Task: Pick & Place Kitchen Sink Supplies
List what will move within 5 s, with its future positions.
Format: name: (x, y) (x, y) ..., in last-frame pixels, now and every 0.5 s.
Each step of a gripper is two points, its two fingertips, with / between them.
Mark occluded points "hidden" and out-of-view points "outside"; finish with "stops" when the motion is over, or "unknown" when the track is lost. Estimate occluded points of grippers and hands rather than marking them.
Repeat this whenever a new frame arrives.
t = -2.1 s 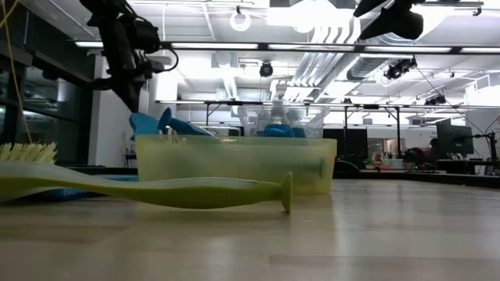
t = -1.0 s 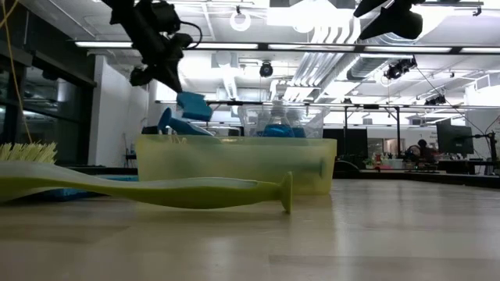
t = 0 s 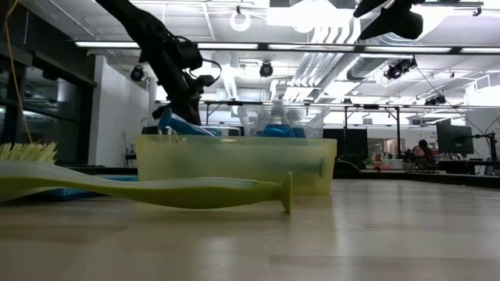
robot's left gripper: (199, 125)/(199, 125) (200, 135)/(200, 135) (197, 136)/(199, 135) (200, 132)/(208, 127) (201, 105)/(208, 100) (167, 81)/(173, 76) (123, 85)/(129, 80) (38, 104)/(45, 100) outside outside outside
robot's right gripper: (354, 18)/(359, 38) (353, 19)/(359, 39) (353, 19)/(359, 39) (353, 19)/(359, 39) (354, 18)/(359, 38) (358, 14)/(361, 36) (371, 12)/(371, 36) (376, 6)/(374, 32) stops

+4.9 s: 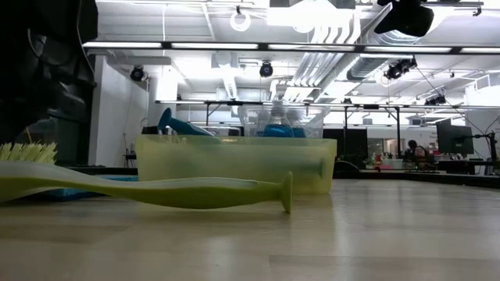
blue sponge: hidden hidden hidden hidden hidden (2, 144) (36, 86) (114, 98) (175, 105) (190, 109) (196, 126)
robot's left gripper: outside outside outside outside outside (17, 132)/(17, 132) (79, 76)/(79, 76) (141, 86)/(141, 86) (194, 92)/(194, 92) (198, 94)/(198, 94) (202, 113)/(202, 113)
robot's right gripper: (378, 6)/(375, 31) (379, 6)/(375, 32) (379, 6)/(376, 32) (380, 8)/(377, 33) (380, 8)/(377, 33) (383, 6)/(378, 32) (383, 7)/(378, 32) (379, 9)/(377, 34) (373, 13)/(375, 37) (366, 18)/(373, 40) (361, 27)/(369, 46)

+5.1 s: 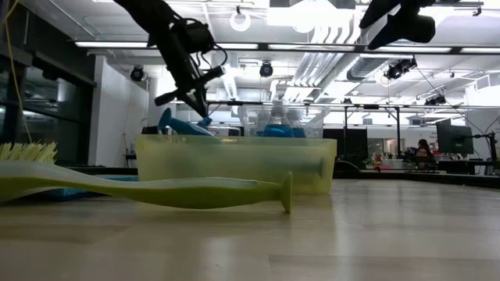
robot's left gripper: (205, 116)/(205, 116) (207, 128)/(207, 128) (209, 131)/(209, 131) (209, 131)/(211, 130) (213, 126)/(221, 122) (199, 91)/(206, 87) (155, 81)/(163, 79) (102, 103)/(113, 100) (81, 139)/(94, 134) (68, 161)/(83, 156) (65, 185)/(80, 181)
robot's right gripper: (361, 29)/(368, 48) (360, 32)/(368, 51) (360, 32)/(368, 51) (361, 31)/(368, 51) (361, 31)/(368, 51) (363, 29)/(369, 50) (375, 29)/(380, 49) (399, 20)/(400, 41) (408, 16)/(406, 38) (414, 13)/(410, 37) (414, 14)/(411, 37)

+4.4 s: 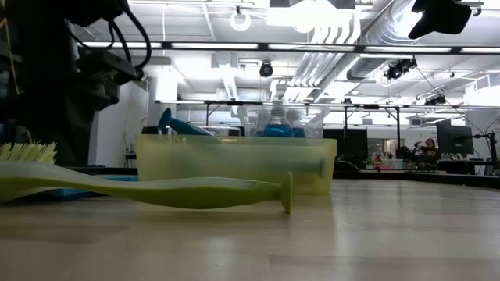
blue sponge: (80, 187) (79, 187) (79, 187) (73, 185) (55, 164) (50, 141) (52, 142) (54, 143) (52, 135) (93, 115) (151, 98)
robot's left gripper: (68, 156)/(83, 150) (65, 182)/(81, 177) (68, 188)/(70, 188) (66, 184)/(67, 184) (50, 150)/(50, 150) (60, 128)/(60, 128) (62, 130)/(62, 130) (66, 130)/(66, 130) (58, 128)/(58, 128) (91, 104)/(91, 104) (154, 93)/(154, 93)
robot's right gripper: (414, 14)/(410, 37) (414, 14)/(411, 37) (414, 14)/(411, 37) (414, 14)/(411, 37) (415, 14)/(410, 37) (418, 10)/(412, 33) (416, 2)/(410, 27) outside/(407, 22) outside/(407, 22) (402, 3)/(400, 27) (397, 7)/(397, 30)

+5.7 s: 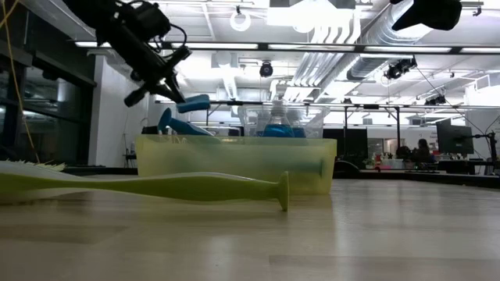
blue sponge: (193, 104) (207, 114) (213, 130) (213, 137) (212, 139) hidden hidden hidden hidden hidden hidden
robot's left gripper: (185, 102)/(185, 102) (200, 109)/(200, 109) (206, 124)/(206, 124) (202, 133)/(202, 133) (200, 134)/(204, 133) (198, 135)/(207, 131) (199, 133)/(213, 126) (202, 114)/(215, 106) (192, 76)/(205, 68) (155, 28)/(169, 17) outside
robot's right gripper: (392, 4)/(393, 28) (387, 6)/(390, 29) (385, 7)/(389, 30) (383, 9)/(388, 30) (384, 8)/(388, 30) (388, 6)/(391, 29) (392, 8)/(395, 31) (395, 8)/(396, 31) outside/(403, 24) outside/(416, 6) outside

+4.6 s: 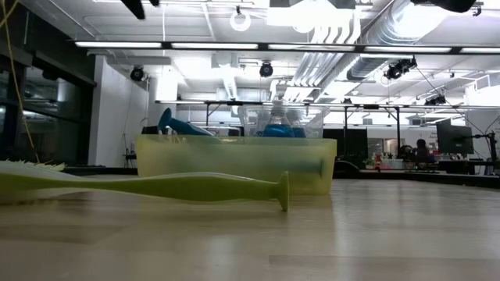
green dish brush: (133, 186) (133, 186) (133, 186) (133, 186) (133, 186) (133, 186) (133, 186) (133, 186) (133, 186) (133, 186) (144, 184)
robot's left gripper: (146, 21)/(159, 10) outside outside outside outside outside (200, 35)/(193, 4) (148, 46)/(140, 19) (129, 62)/(120, 36) (126, 71)/(118, 46) (126, 71)/(118, 45)
robot's right gripper: outside/(415, 1) outside outside outside outside/(211, 23) (216, 33)/(231, 72) (226, 62)/(237, 88) (251, 137)/(255, 149) (223, 173)/(230, 175) (220, 206)/(230, 200) (224, 204)/(228, 203)

